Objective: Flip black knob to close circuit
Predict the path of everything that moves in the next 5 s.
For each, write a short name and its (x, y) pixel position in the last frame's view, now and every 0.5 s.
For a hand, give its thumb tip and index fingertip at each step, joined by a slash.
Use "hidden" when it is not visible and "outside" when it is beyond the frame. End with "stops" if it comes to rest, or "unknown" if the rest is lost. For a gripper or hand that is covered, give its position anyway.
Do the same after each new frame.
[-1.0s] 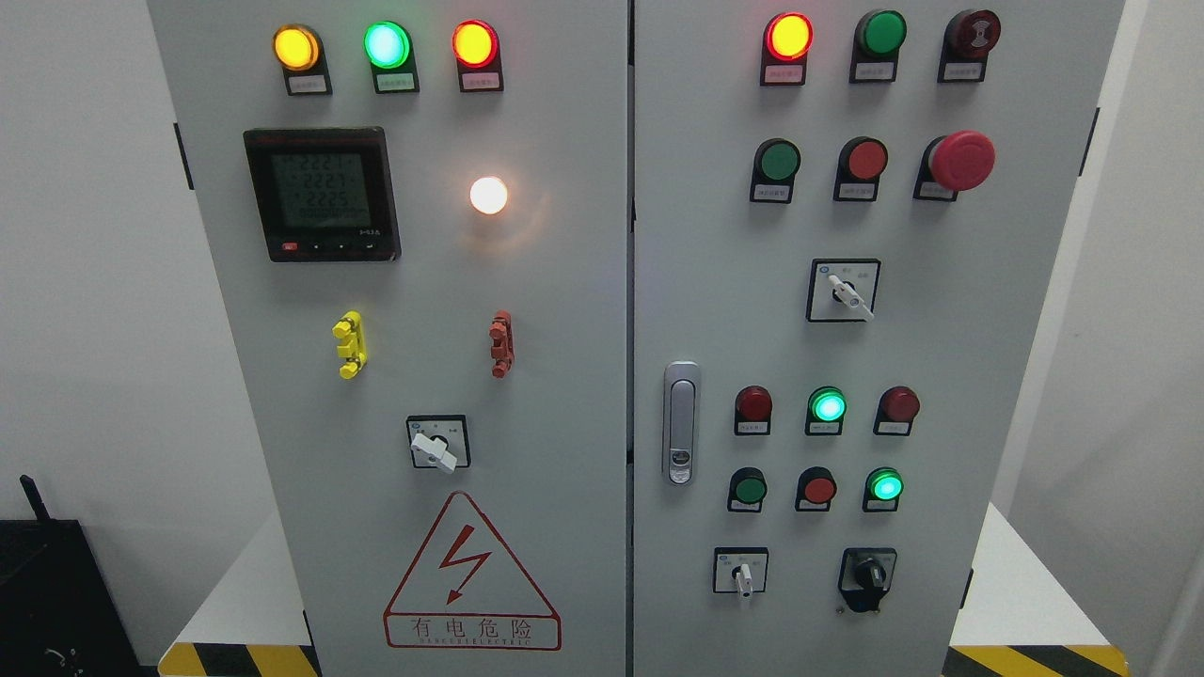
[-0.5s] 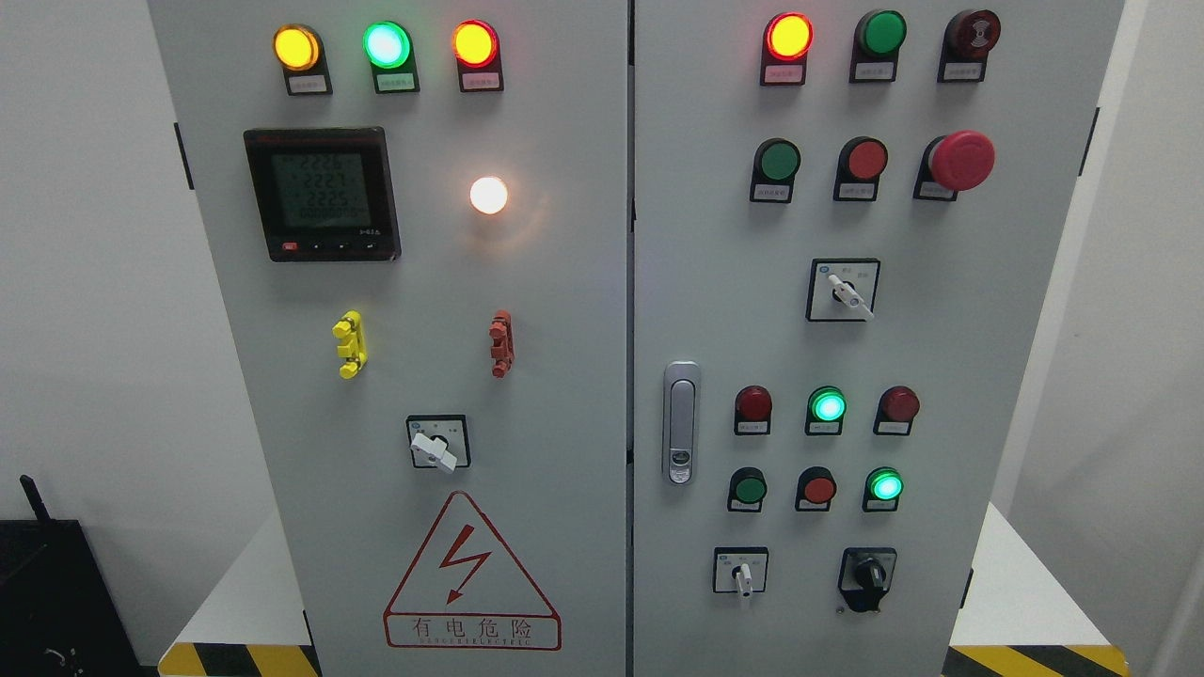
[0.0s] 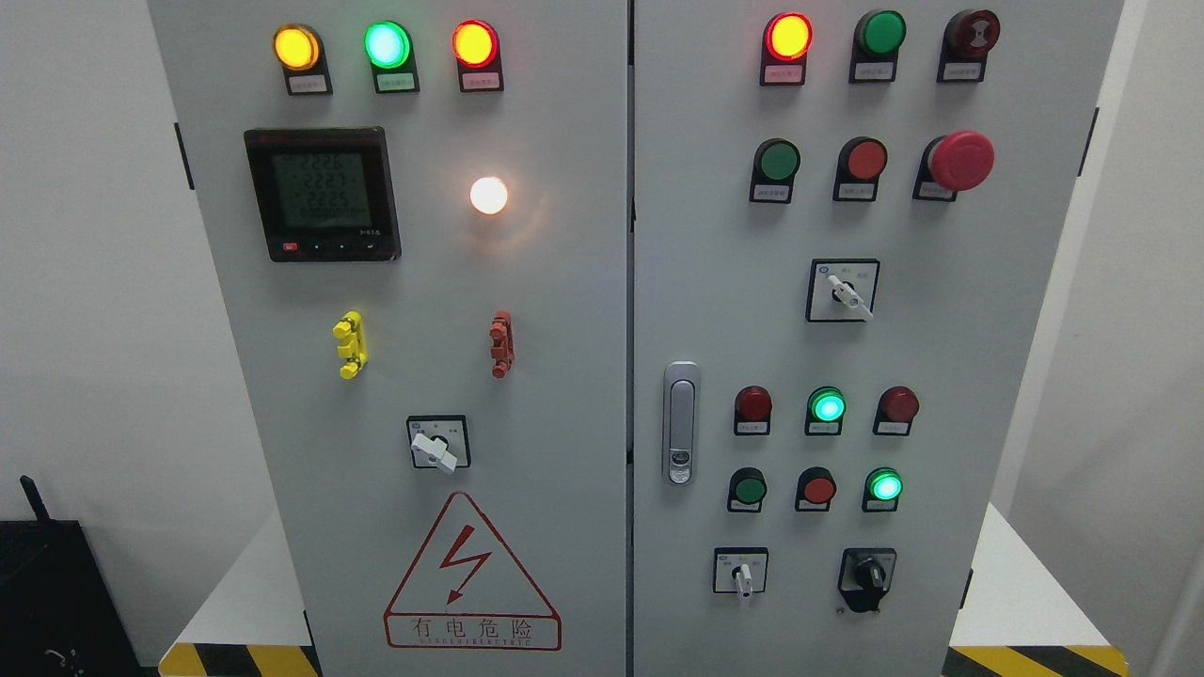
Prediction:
gray robot hand: outside outside outside outside (833, 675)/(912, 645) (824, 649)/(908, 617) (837, 632)/(922, 604) (856, 619)/(941, 594) (857, 613)/(943, 589) (859, 608)/(945, 584) (861, 604)/(948, 579)

